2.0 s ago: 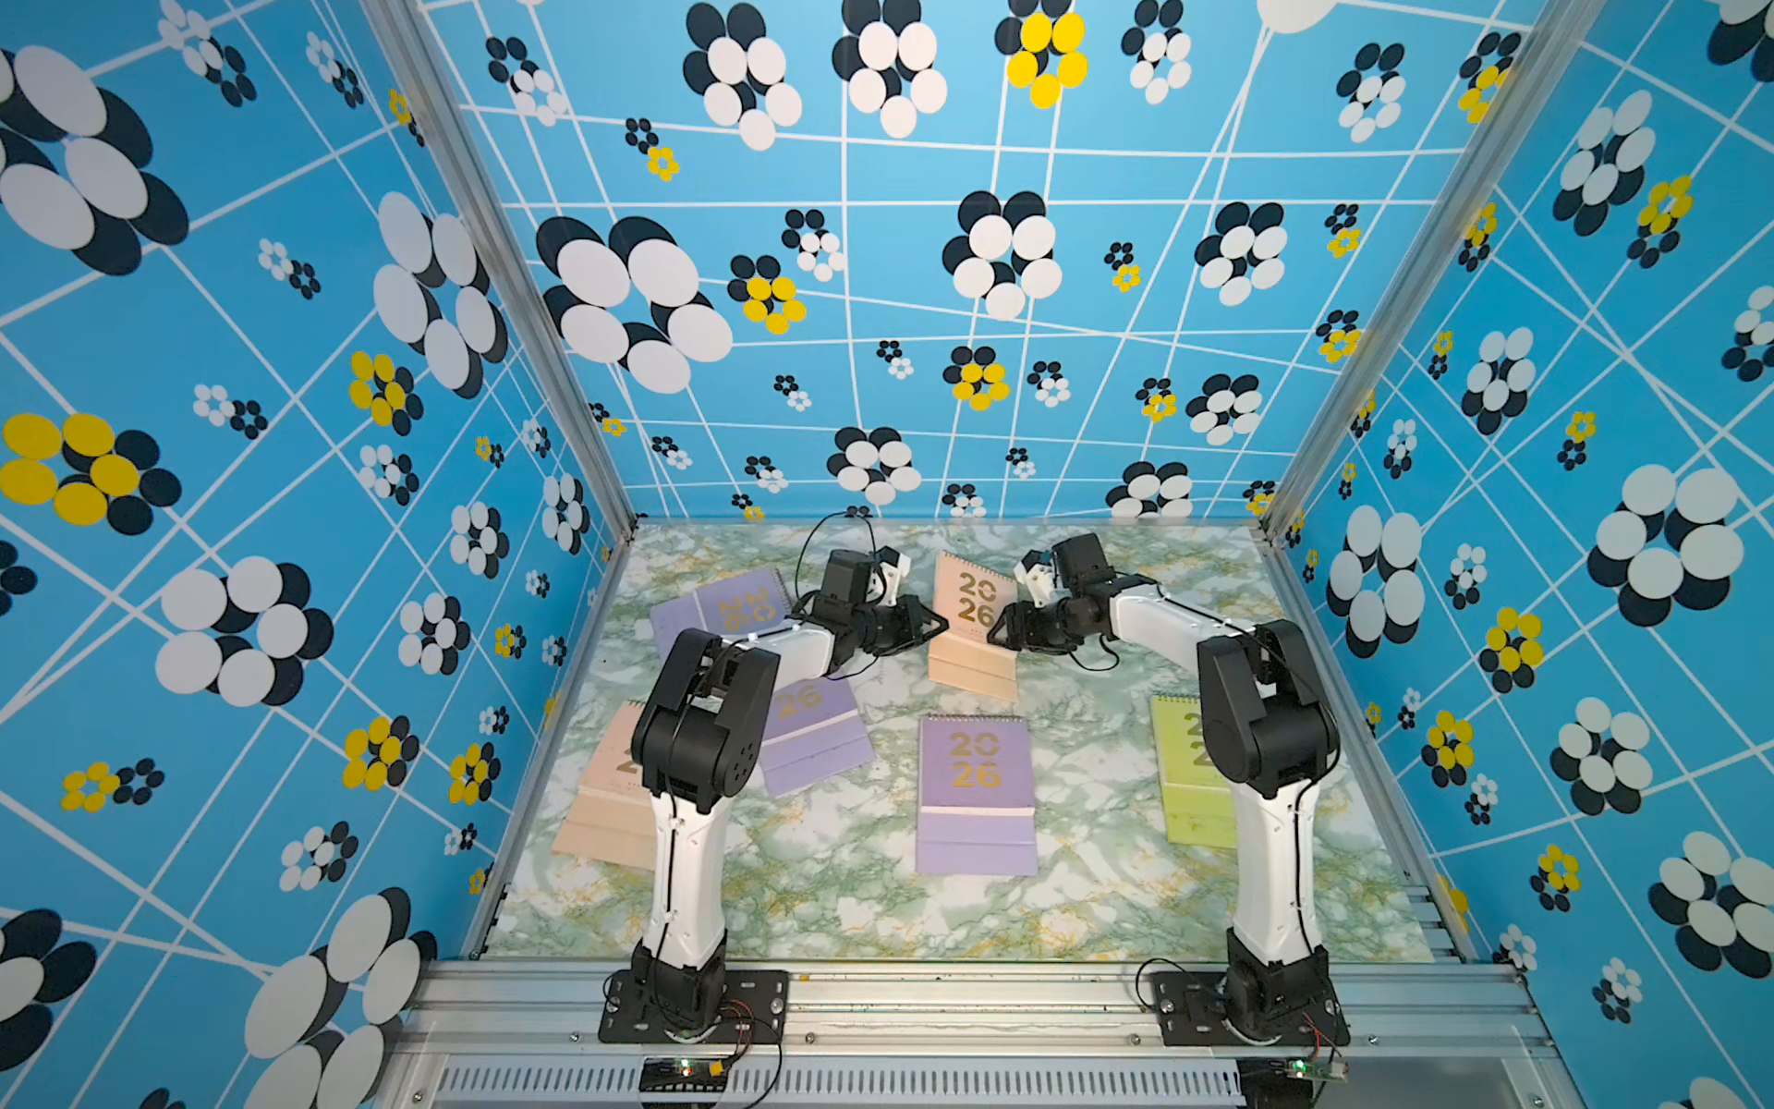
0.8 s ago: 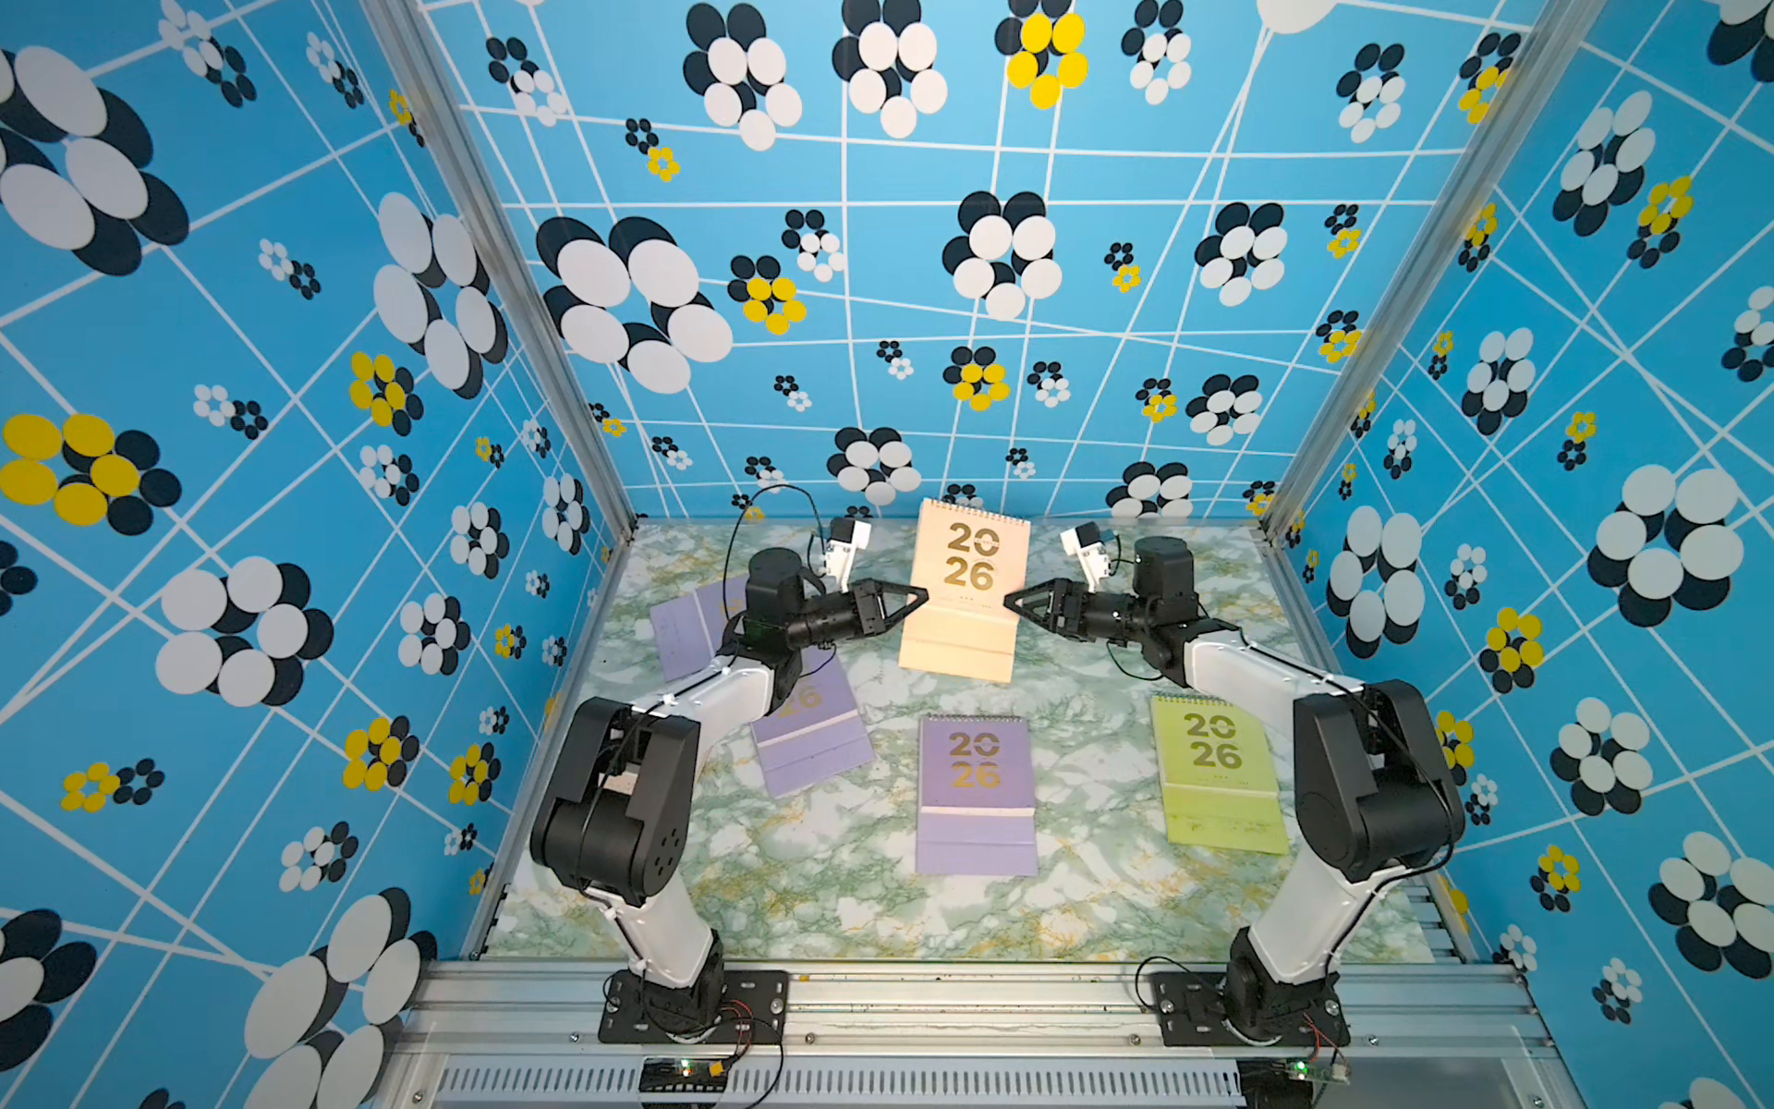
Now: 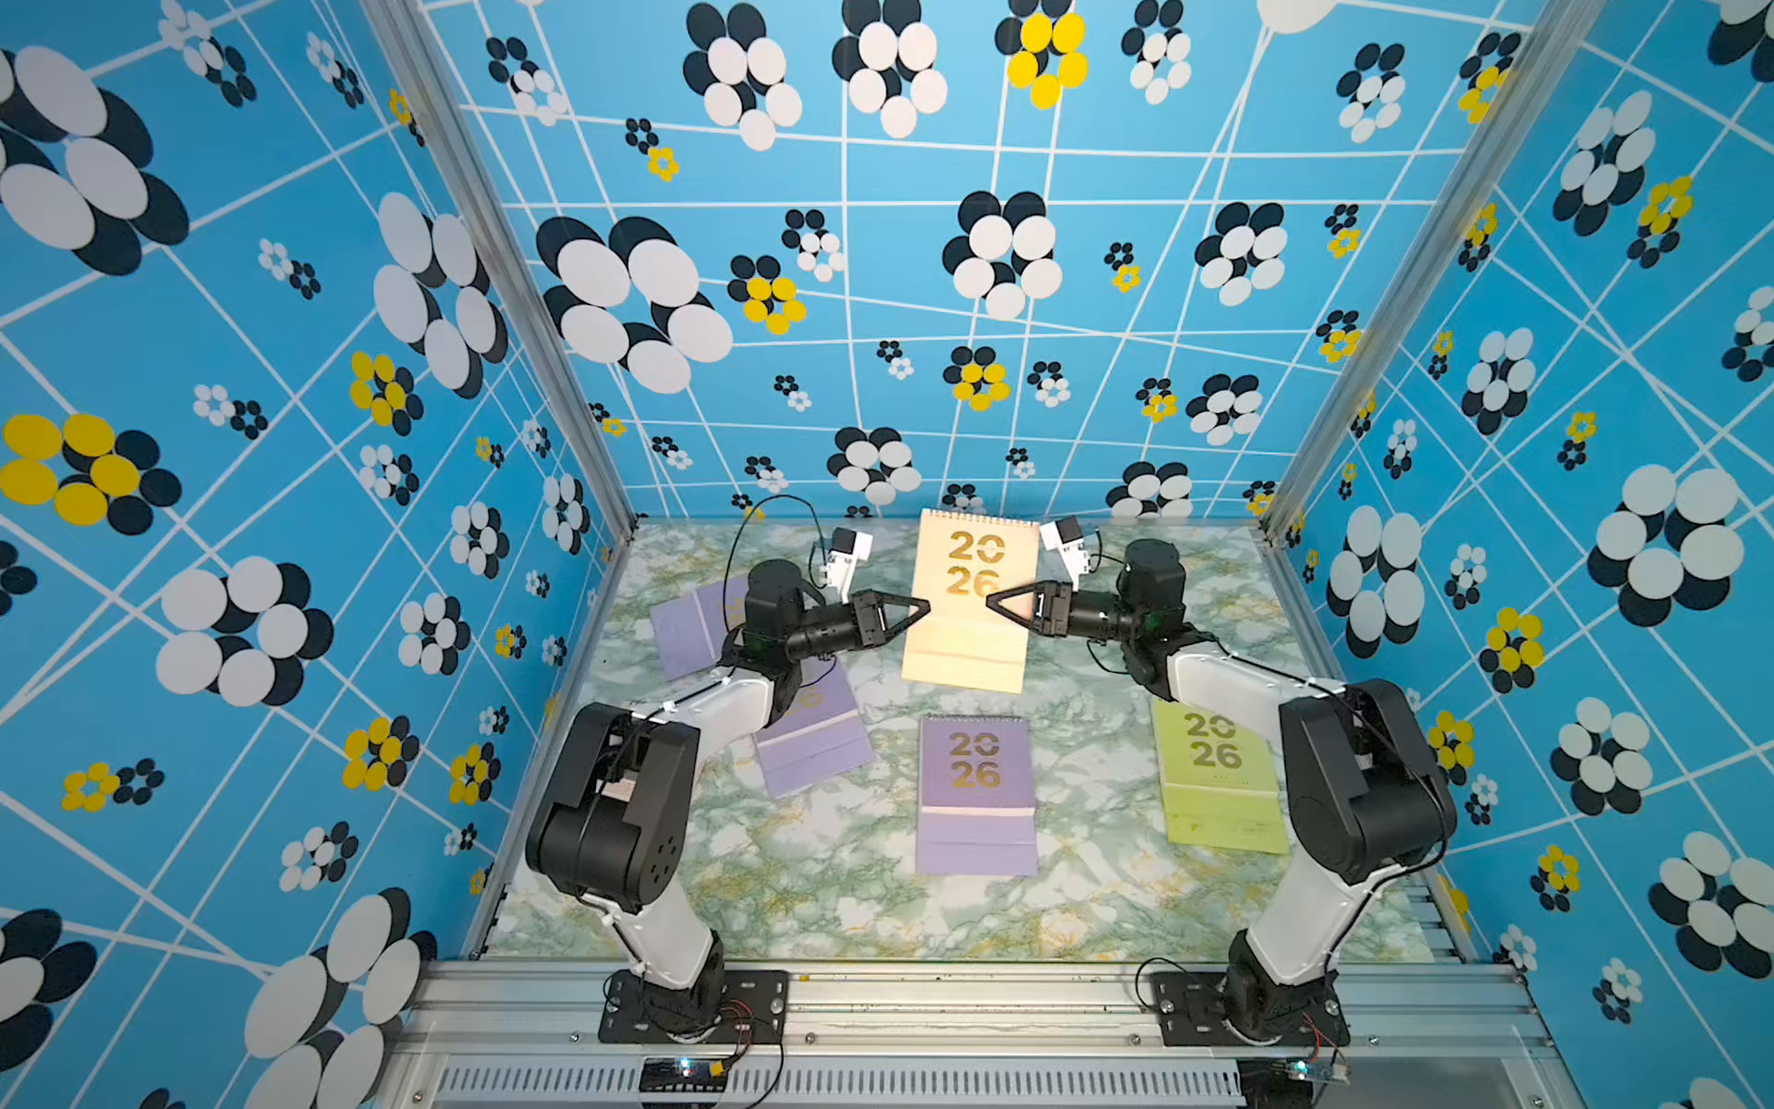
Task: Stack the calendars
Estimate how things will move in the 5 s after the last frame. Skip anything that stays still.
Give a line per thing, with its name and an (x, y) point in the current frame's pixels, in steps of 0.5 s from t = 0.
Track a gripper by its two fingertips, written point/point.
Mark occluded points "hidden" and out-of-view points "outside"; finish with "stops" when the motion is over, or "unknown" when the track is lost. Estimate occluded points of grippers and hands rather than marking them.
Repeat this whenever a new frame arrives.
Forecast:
peach 2026 calendar: (973, 602) (975, 610) (987, 629) (1009, 729) (987, 771) (983, 778) (982, 784) stops
robot's left gripper: (927, 606)/(929, 605) (923, 606)/(926, 606) (904, 599)/(931, 604) (874, 598)/(914, 608) (872, 613)/(913, 622) (884, 630)/(924, 642) stops
robot's right gripper: (987, 601)/(989, 602) (985, 599)/(986, 599) (1001, 626)/(1004, 626) (1019, 724)/(1023, 726) (998, 763)/(1003, 765) (991, 771)/(996, 773) (993, 772)/(998, 774) (999, 782)/(1015, 788) (1002, 781)/(1028, 790) (1006, 780)/(1037, 790) (1009, 772)/(1045, 781)

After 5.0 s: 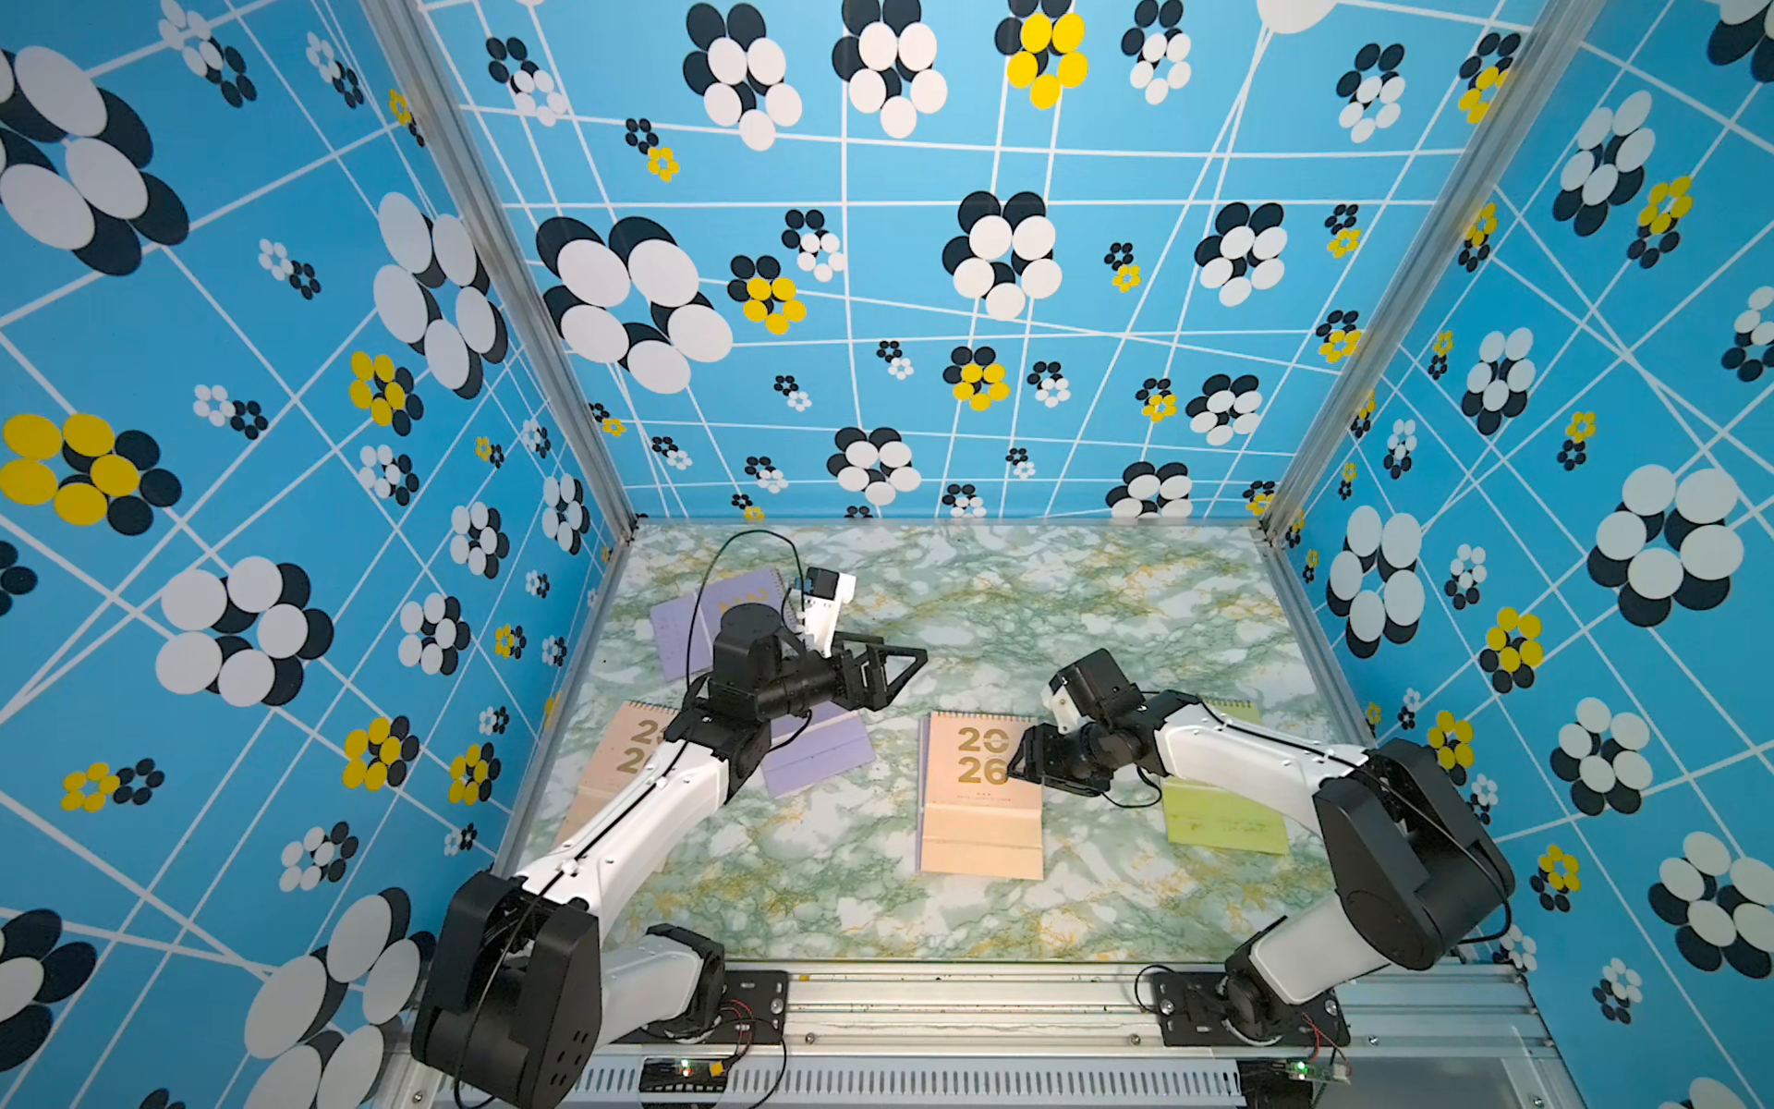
robot's left gripper: (884, 642)/(925, 655) (882, 642)/(924, 656) (882, 643)/(923, 657) (882, 643)/(923, 657) (894, 687)/(939, 695) (908, 731)/(953, 731) stops
robot's right gripper: (1010, 772)/(1046, 781) (1005, 752)/(1043, 761) (999, 750)/(1037, 758) (993, 748)/(1032, 755) (997, 733)/(1038, 740) (997, 738)/(1038, 745) (997, 735)/(1037, 742) stops

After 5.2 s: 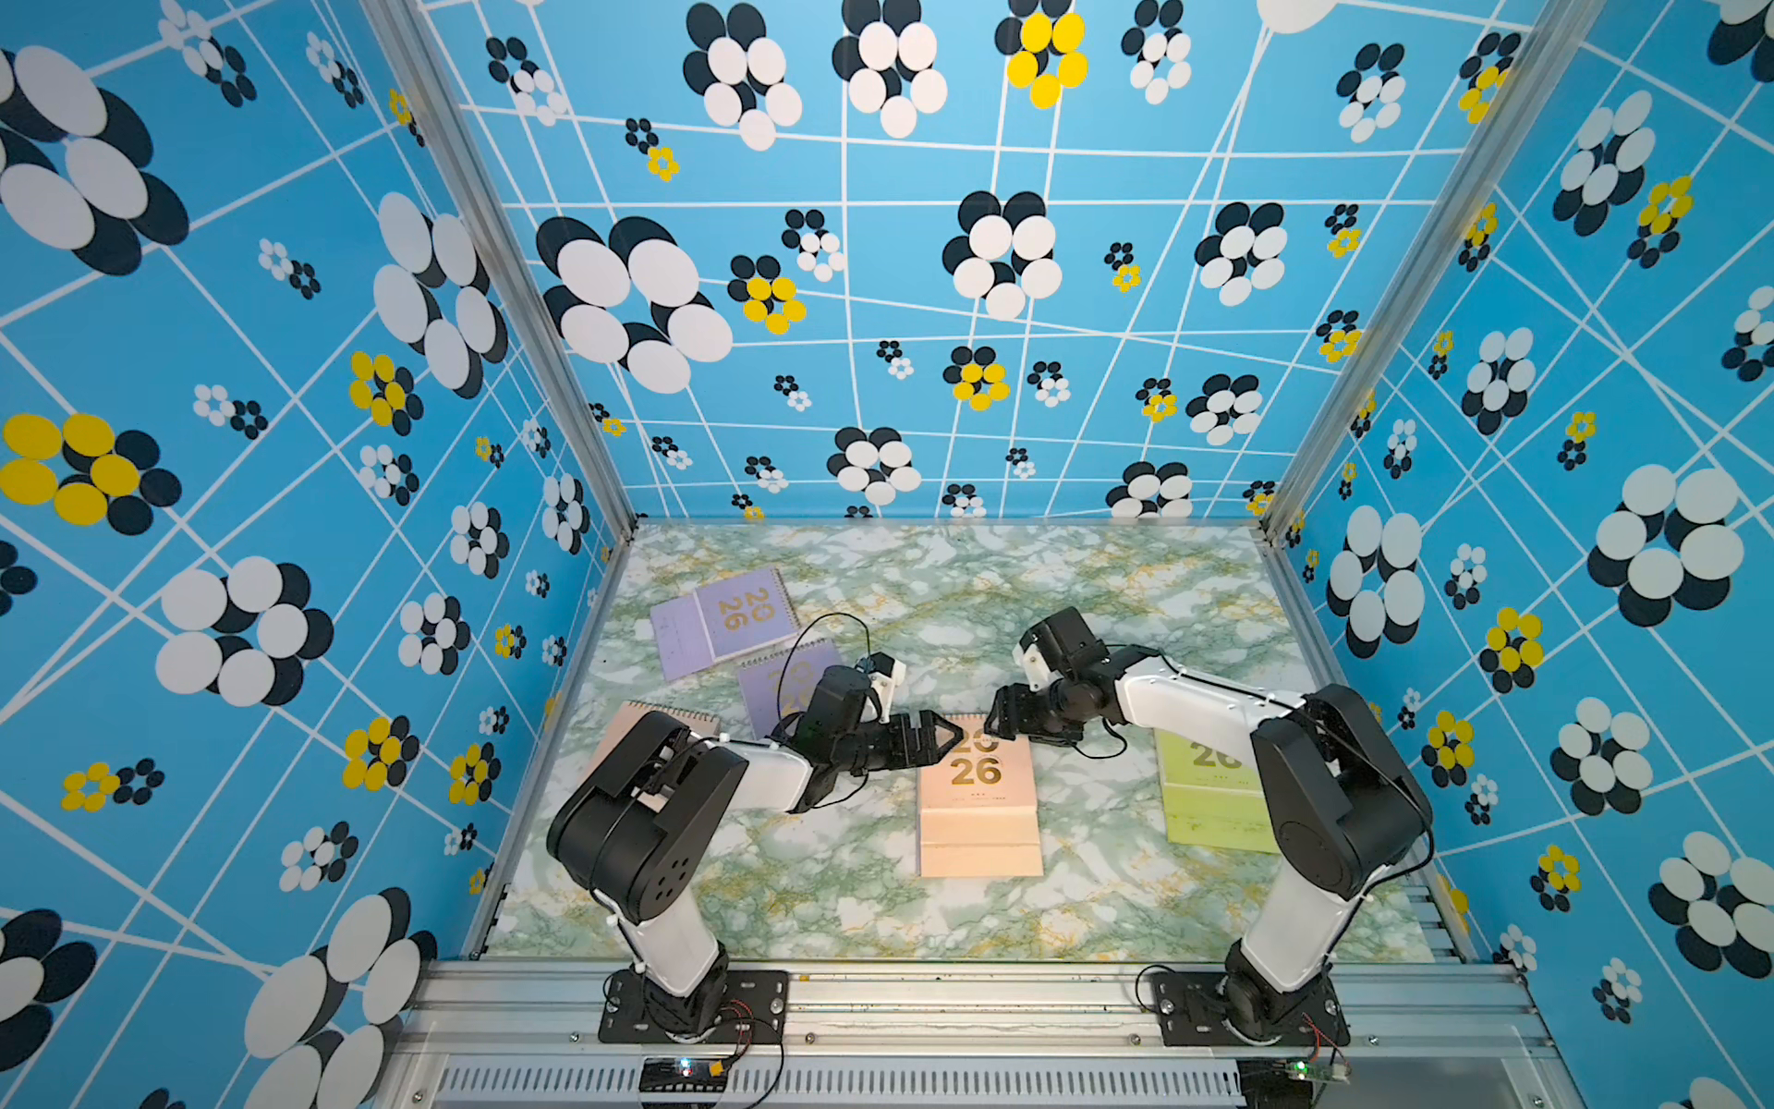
lime green 2026 calendar: (1217, 771) (1217, 771) (1217, 771) (1217, 771) (1208, 767) (1184, 764) (1157, 762) (1150, 762) stops
robot's left gripper: (916, 742)/(962, 735) (910, 742)/(958, 736) (891, 665)/(946, 672) (873, 649)/(928, 655) (876, 649)/(929, 655) (882, 645)/(934, 650) (953, 633)/(1005, 643) (1070, 685)/(1128, 698) (1096, 730)/(1158, 737) (1085, 739)/(1150, 744) (1077, 740)/(1143, 745)
robot's right gripper: (986, 729)/(1024, 734) (1000, 719)/(1043, 726) (1167, 675)/(1224, 715) (1242, 713)/(1294, 768) (1229, 722)/(1277, 775) (1190, 702)/(1236, 748) (1153, 701)/(1199, 743) (1153, 707)/(1199, 750) stops

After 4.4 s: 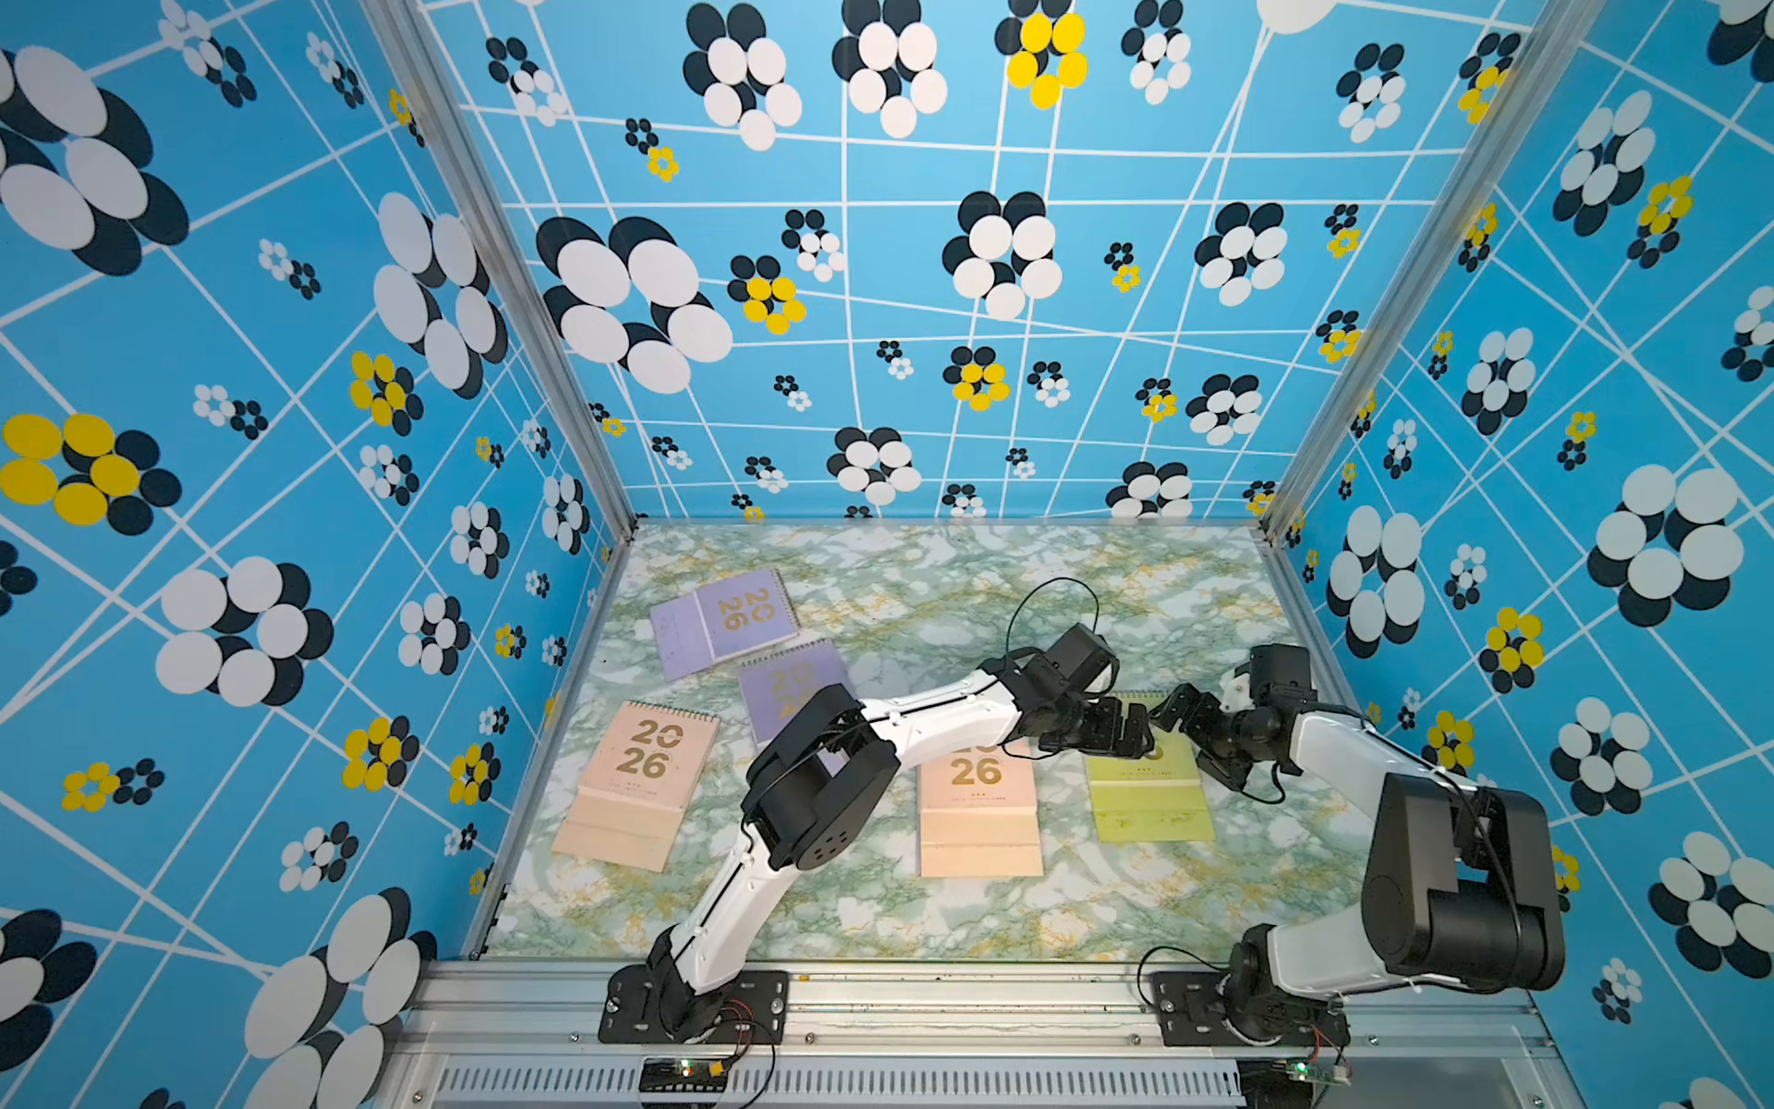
lime green 2026 calendar: (1142, 765) (1142, 765) (1141, 765) (1134, 764) (1127, 758) (1125, 748) (1126, 740) (1142, 730) (1095, 708) (1016, 717) (984, 747)
robot's left gripper: (1088, 740)/(1152, 744) (1078, 739)/(1144, 743) (1077, 741)/(1143, 746) (1080, 740)/(1146, 744) (1076, 723)/(1137, 724) (1084, 723)/(1143, 723) (1084, 719)/(1143, 718) (1078, 706)/(1137, 705) (1033, 627)/(1090, 629) (947, 620)/(1007, 640) (904, 656)/(964, 677)
robot's right gripper: (1149, 718)/(1195, 761) (1149, 719)/(1195, 761) (1148, 719)/(1194, 760) (1147, 722)/(1190, 760) (1144, 725)/(1177, 756) (1142, 718)/(1162, 739) (1148, 719)/(1152, 724) (1162, 704)/(1167, 709) (1133, 674)/(1138, 677) (1027, 685)/(1032, 688) (997, 716)/(1001, 719)

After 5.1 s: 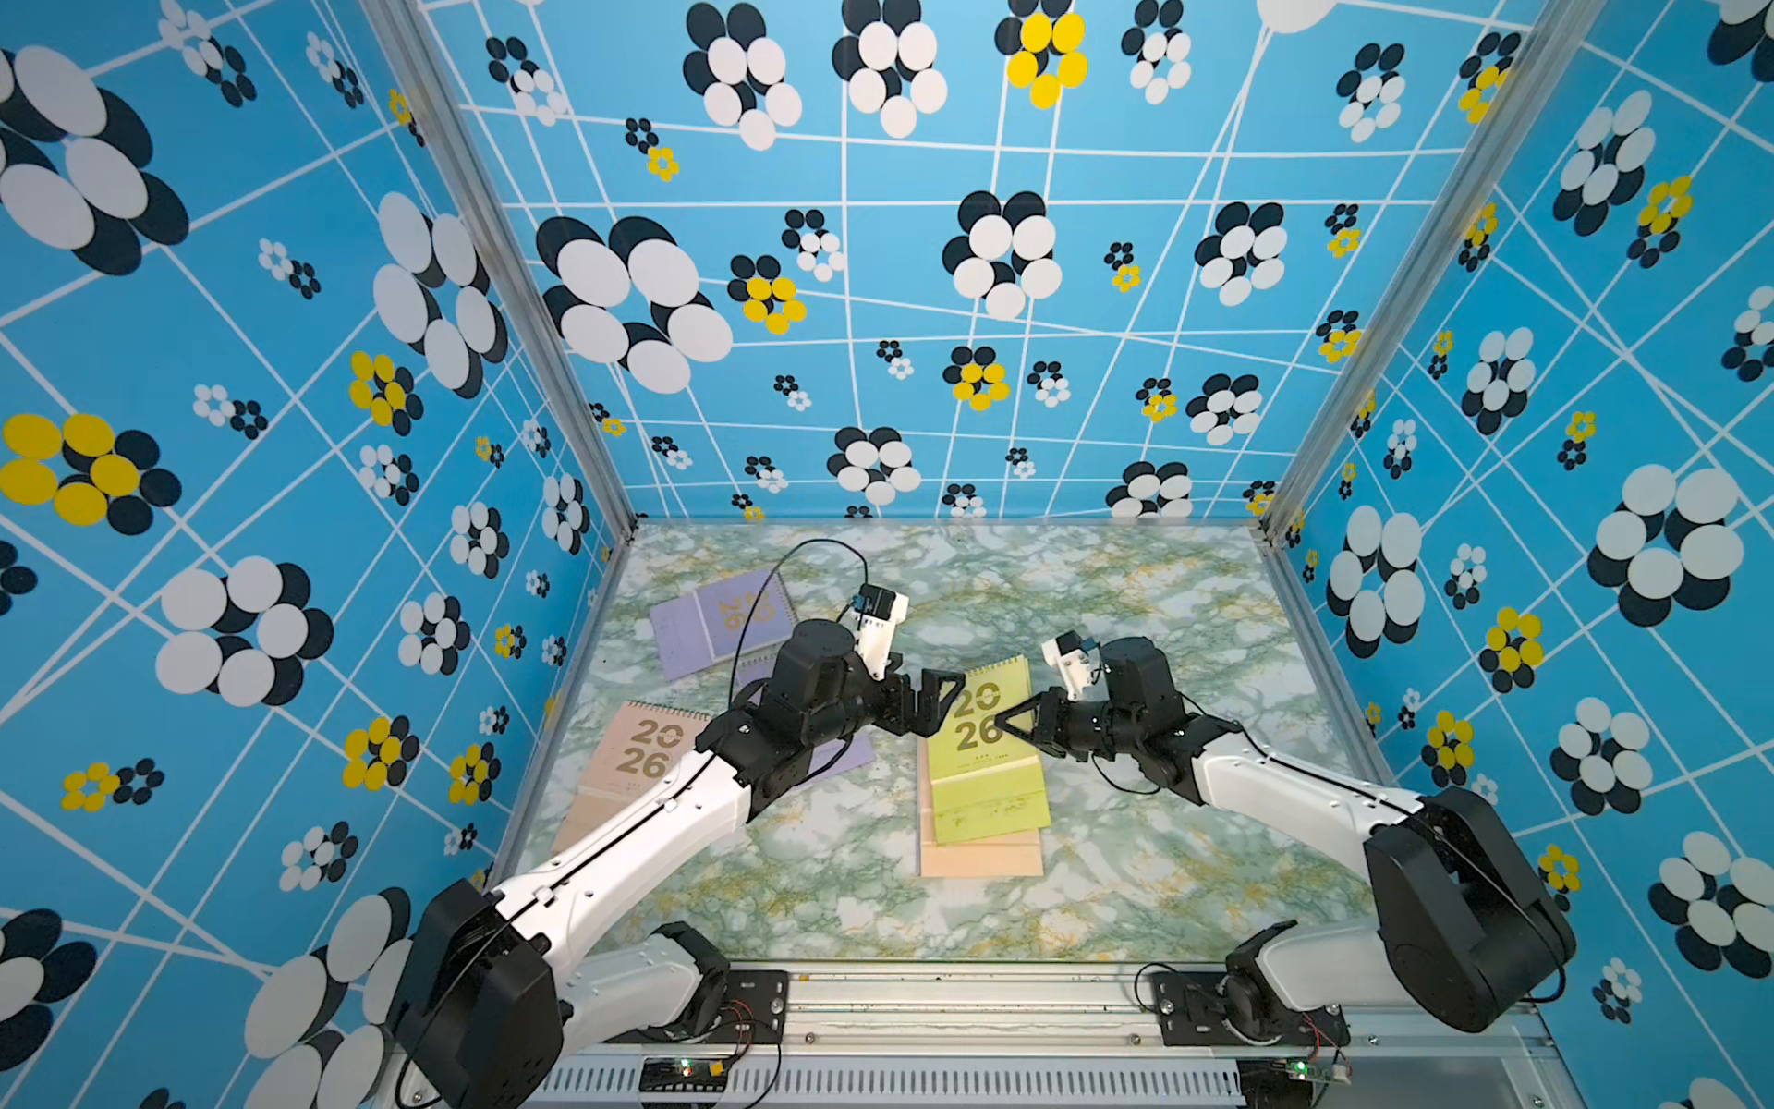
lime green 2026 calendar: (981, 751) (980, 760) (979, 770) (977, 779) stops
robot's right gripper: (996, 721)/(1001, 723) (995, 736)/(999, 739) (991, 738)/(995, 741) (988, 747)/(992, 750) (987, 748)/(991, 751) (987, 749)/(991, 752) (987, 750)/(991, 753) (989, 755)/(998, 761) (999, 764)/(1012, 772) (999, 759)/(1008, 764) (997, 753)/(1003, 757)

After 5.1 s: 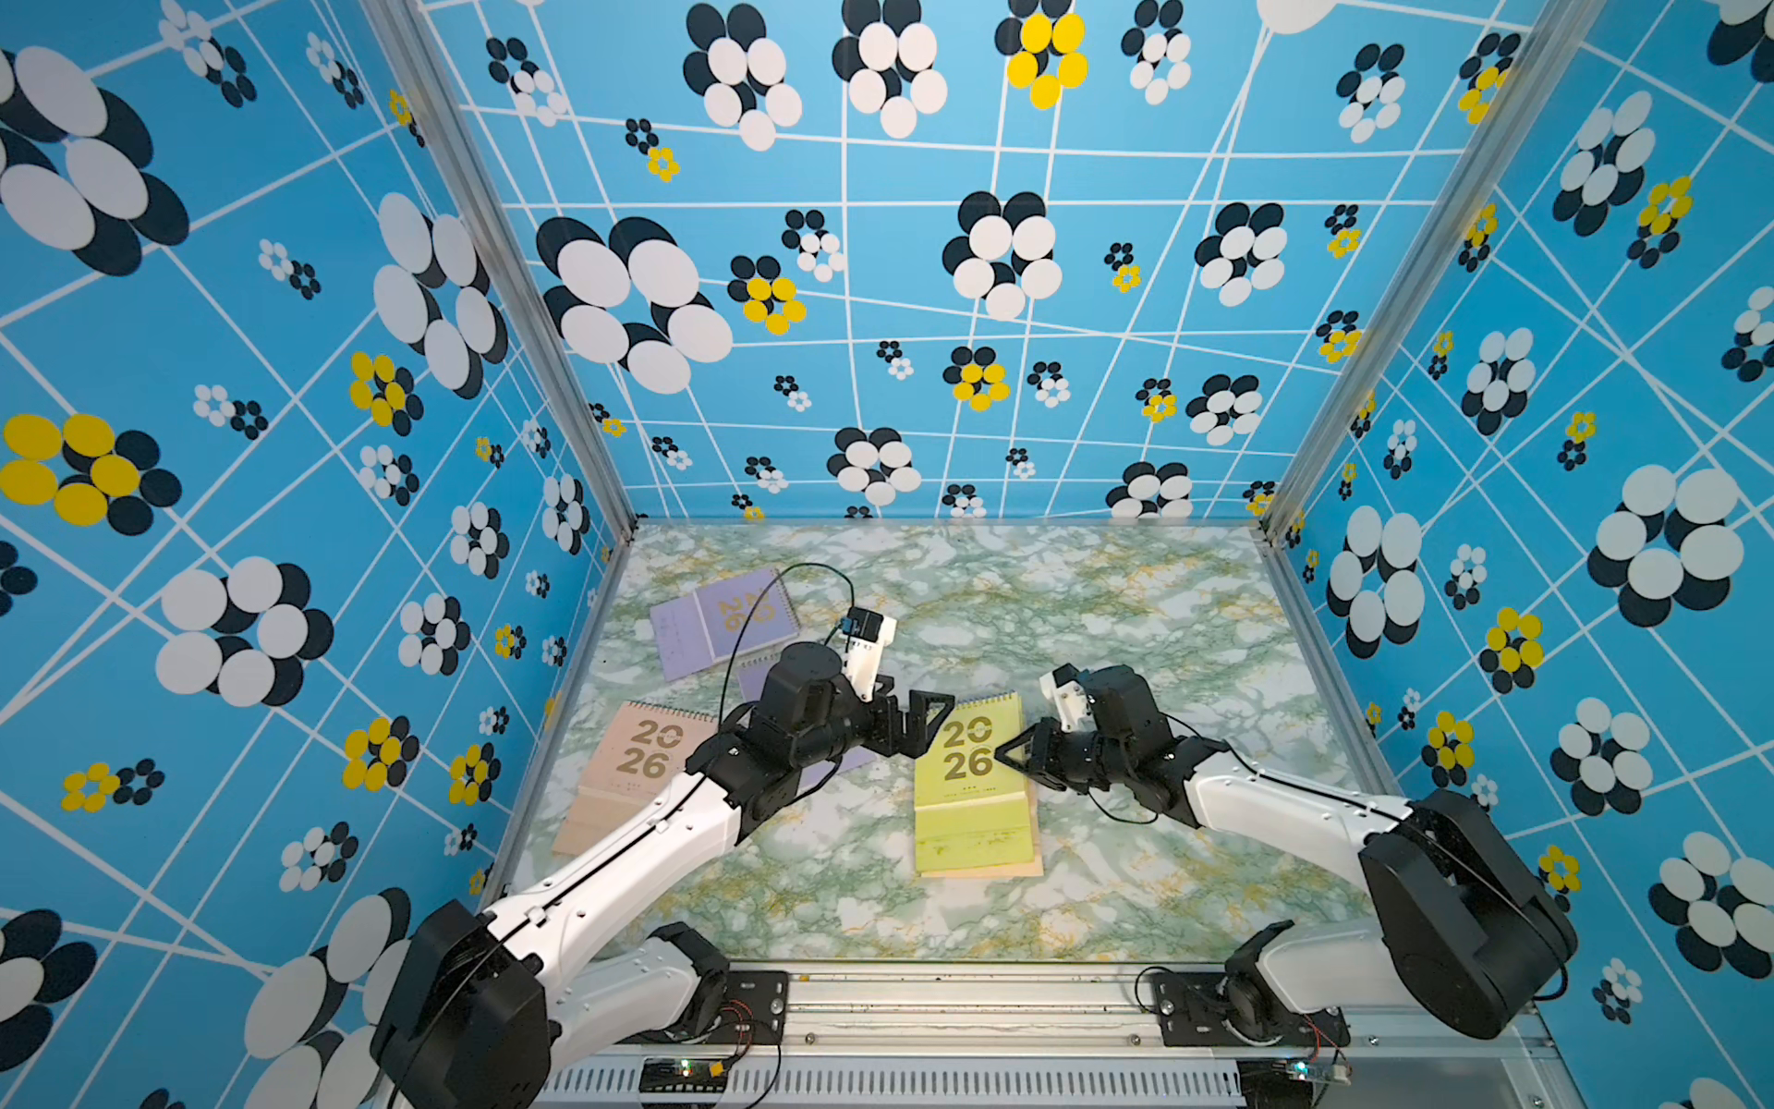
robot's left gripper: (894, 681)/(952, 700) (889, 700)/(946, 716) (889, 707)/(947, 720) (910, 748)/(967, 764) (917, 777)/(975, 795) (912, 800)/(972, 817) (918, 808)/(979, 826) (906, 804)/(969, 822) (905, 810)/(969, 829) (916, 814)/(980, 835) (923, 818)/(987, 841)
robot's right gripper: (998, 754)/(1006, 758) (1011, 761)/(1025, 769) (1015, 766)/(1045, 779) (1018, 756)/(1057, 770) (1009, 758)/(1054, 775) (997, 763)/(1043, 780) (985, 763)/(1032, 781) (987, 764)/(1039, 783) (989, 781)/(1047, 798) (983, 785)/(1042, 802) (975, 786)/(1034, 803)

